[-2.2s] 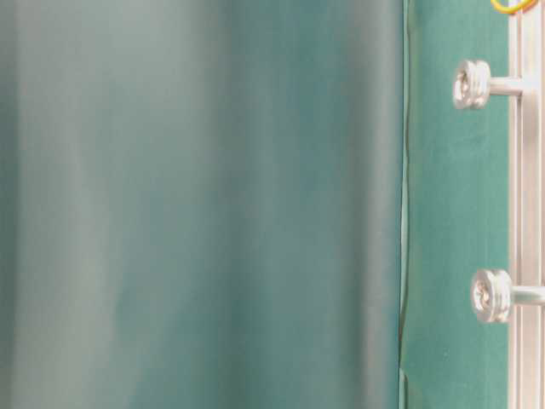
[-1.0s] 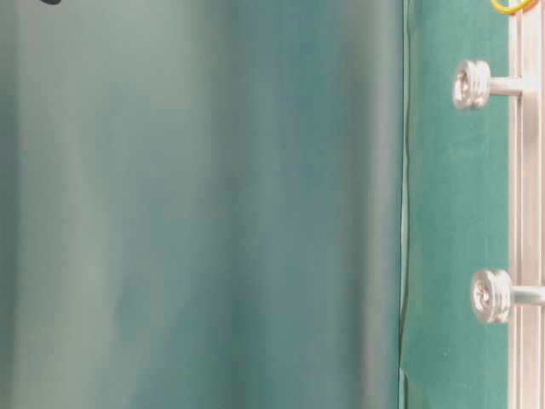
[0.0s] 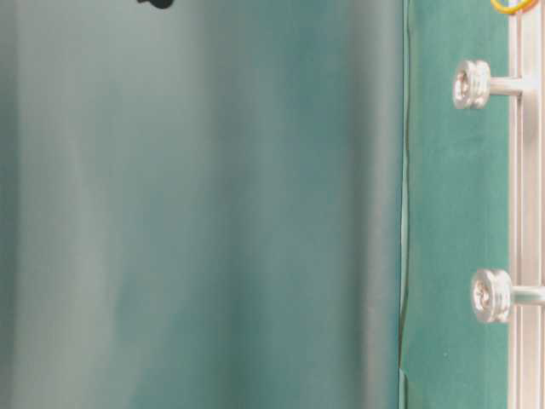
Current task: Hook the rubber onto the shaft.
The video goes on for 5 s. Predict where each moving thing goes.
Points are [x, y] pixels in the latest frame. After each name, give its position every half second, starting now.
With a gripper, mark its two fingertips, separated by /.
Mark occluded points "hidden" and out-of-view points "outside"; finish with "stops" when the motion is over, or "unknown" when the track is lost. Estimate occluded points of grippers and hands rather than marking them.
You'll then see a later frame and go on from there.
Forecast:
orange rubber band: [513, 3] [513, 3] [513, 3] hidden hidden hidden [521, 2] [512, 4] [455, 8] [390, 10] [363, 10]

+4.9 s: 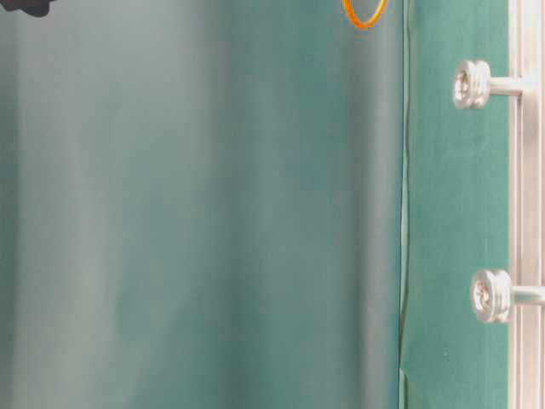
orange rubber band: [364, 9] [358, 15] [352, 21] [348, 44] [345, 77] [346, 84] [348, 86] [398, 72] [411, 77] [411, 77] [421, 78]
black robot gripper: outside outside outside outside [328, 53]/[330, 38] [328, 53]/[330, 38] [333, 54]/[336, 39] [390, 39]/[394, 24] [404, 43]/[408, 29] [405, 43]/[408, 29] [413, 43]/[416, 28]

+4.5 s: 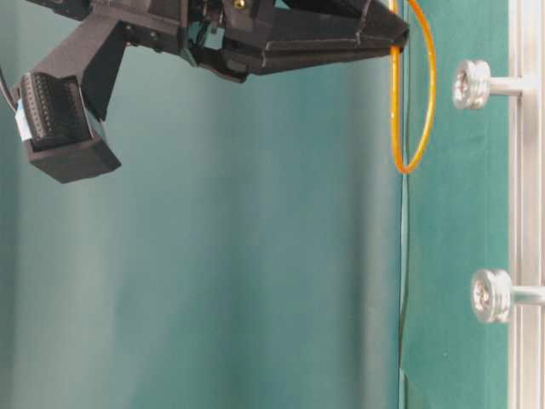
orange rubber band: [411, 77] [421, 78] [430, 80] [440, 79] [444, 71] [451, 60] [459, 49] [462, 51] [467, 60] [465, 108] [460, 110]
black robot gripper: [404, 43]/[408, 29] [413, 43]/[416, 28] [421, 43]/[425, 27] [431, 37]/[434, 21] [439, 26]/[443, 12] [453, 15]/[456, 4] [467, 6]/[467, 0] [473, 21]/[472, 14] [484, 61]/[482, 50] [478, 148]/[483, 137] [470, 155]/[474, 144]

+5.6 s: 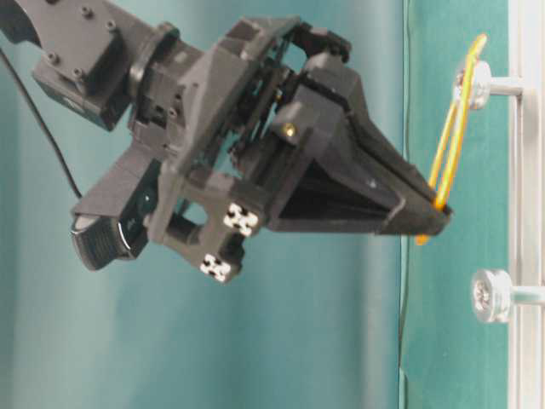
orange rubber band: [450, 139] [454, 156] [459, 170] [462, 179] [465, 187] [466, 193] [471, 195] [476, 198] [479, 200] [482, 200] [485, 200]
black robot gripper: [447, 222]/[451, 212] [454, 263]/[458, 254] [461, 295]/[465, 286] [469, 312]/[472, 302] [476, 328]/[479, 319] [478, 337]/[481, 328] [488, 340]/[491, 330] [499, 346]/[502, 336] [506, 350]/[508, 340] [512, 350]/[515, 340] [519, 350]/[522, 341]

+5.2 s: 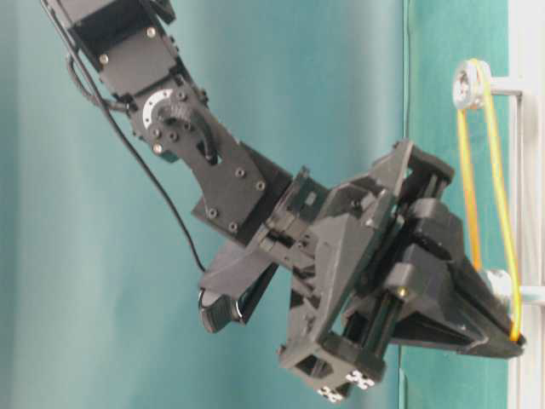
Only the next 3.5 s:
orange rubber band: [486, 200] [492, 195] [493, 191] [490, 191] [490, 191] [489, 191] [485, 191] [484, 191]
black robot gripper: [522, 350]/[525, 341] [533, 307]/[535, 297] [535, 260]/[537, 250] [526, 223]/[527, 211] [518, 211]/[517, 192] [512, 205]/[510, 169] [512, 221]/[517, 150] [429, 224]/[442, 157]

